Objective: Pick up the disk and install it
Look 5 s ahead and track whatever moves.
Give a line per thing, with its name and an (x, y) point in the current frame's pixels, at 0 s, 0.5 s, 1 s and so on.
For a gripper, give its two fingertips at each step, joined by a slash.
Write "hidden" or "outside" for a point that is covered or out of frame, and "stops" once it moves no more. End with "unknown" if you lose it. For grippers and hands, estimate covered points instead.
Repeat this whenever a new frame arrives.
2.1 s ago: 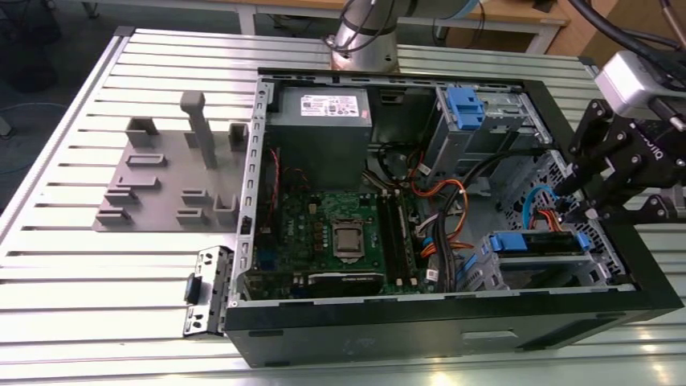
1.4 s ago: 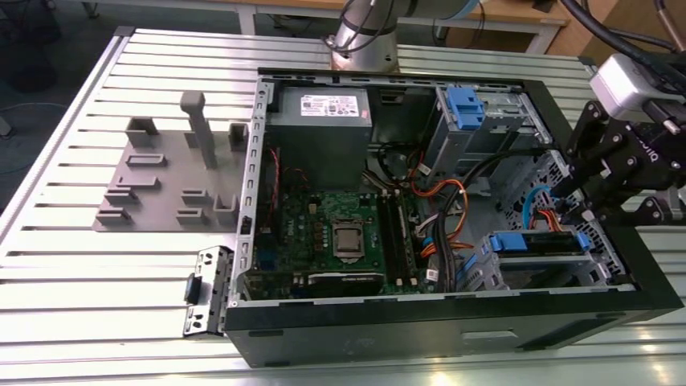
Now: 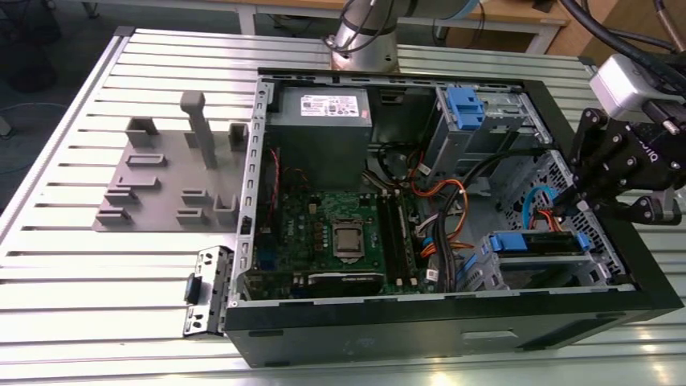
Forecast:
gripper: (562, 203)/(566, 212) (563, 205)/(565, 210) (563, 205)/(565, 210) (563, 214)/(566, 219) (560, 219)/(562, 225) (556, 221)/(558, 226) (554, 223)/(557, 228) (553, 225)/(555, 230) (552, 226)/(554, 232) stops

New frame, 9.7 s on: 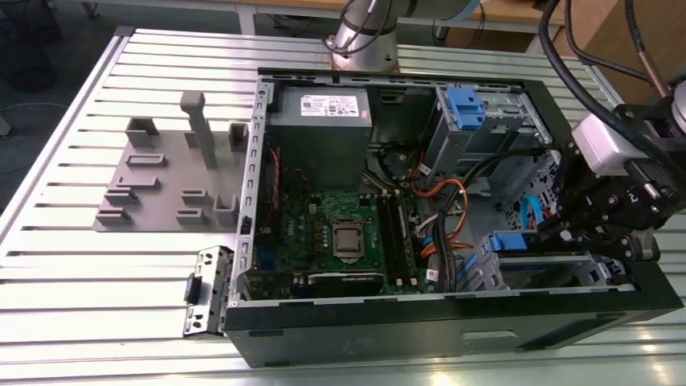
gripper: (547, 232)/(549, 237) (547, 232)/(549, 237) (546, 229)/(551, 240) (552, 224)/(556, 235) (552, 223)/(556, 233) (553, 228)/(553, 228) (551, 230)/(551, 231) (550, 233)/(550, 233) (554, 231)/(554, 231) (564, 227)/(564, 228) (573, 222)/(573, 222)

